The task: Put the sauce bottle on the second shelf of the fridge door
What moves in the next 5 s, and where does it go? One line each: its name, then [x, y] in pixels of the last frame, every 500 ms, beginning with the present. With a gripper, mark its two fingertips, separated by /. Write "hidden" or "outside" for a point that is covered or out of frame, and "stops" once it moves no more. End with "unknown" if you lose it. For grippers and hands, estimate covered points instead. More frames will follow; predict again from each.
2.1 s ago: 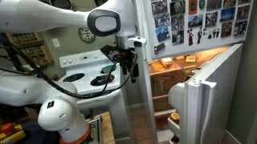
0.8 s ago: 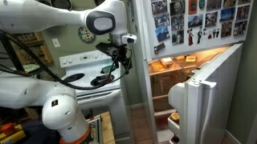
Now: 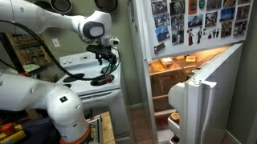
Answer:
clear bottle of red sauce: [108, 76] [108, 76] [108, 76] [108, 76] [108, 76] [108, 76] [109, 75] [109, 74] [111, 70] [113, 69] [114, 71]
gripper: [112, 69]/[102, 65] [111, 69]/[100, 66] [106, 68]/[95, 67] [106, 69]/[95, 69] [109, 69]/[99, 70] [110, 70]/[102, 71] [110, 70]/[103, 72] [111, 68]/[104, 69] [112, 64]/[106, 66] [114, 61]/[107, 63] [114, 62]/[107, 64]

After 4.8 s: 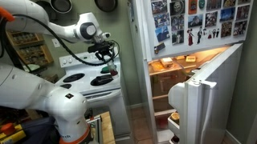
clear bottle of red sauce: [112, 69] [116, 74] [125, 82] [138, 82] [142, 86] [145, 91] [147, 98] [150, 101] [152, 102] [158, 100] [161, 100]
gripper: [114, 62]/[107, 63] [118, 66]/[111, 68] [127, 77]/[119, 77] [139, 73]/[132, 75] [140, 73]/[133, 75] [146, 82]/[139, 82] [149, 91]/[141, 90] [152, 94]/[145, 94] [153, 95]/[146, 94] [158, 93]/[151, 93] [161, 92]/[154, 93]

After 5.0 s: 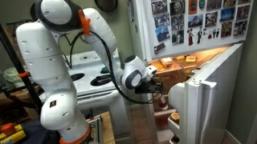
clear bottle of red sauce: [161, 100] [162, 100] [164, 100] [163, 101] [165, 100] [167, 100] [170, 101] hidden hidden hidden hidden
gripper: [161, 92]/[154, 93] [161, 93]/[153, 93] [163, 92]/[156, 93] [162, 94]/[155, 95] [165, 92]/[158, 94] [168, 91]/[161, 94] [170, 93]/[163, 95] [174, 95]/[167, 96] [175, 98]/[168, 99] [177, 100]/[170, 101] [178, 101]/[171, 102]

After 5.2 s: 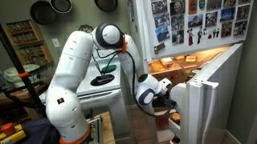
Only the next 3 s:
gripper: [179, 101]/[172, 102] [182, 101]/[171, 102] [179, 99]/[168, 100] [175, 95]/[164, 96] [175, 95]/[164, 96] [175, 91]/[164, 92] [175, 87]/[162, 88]

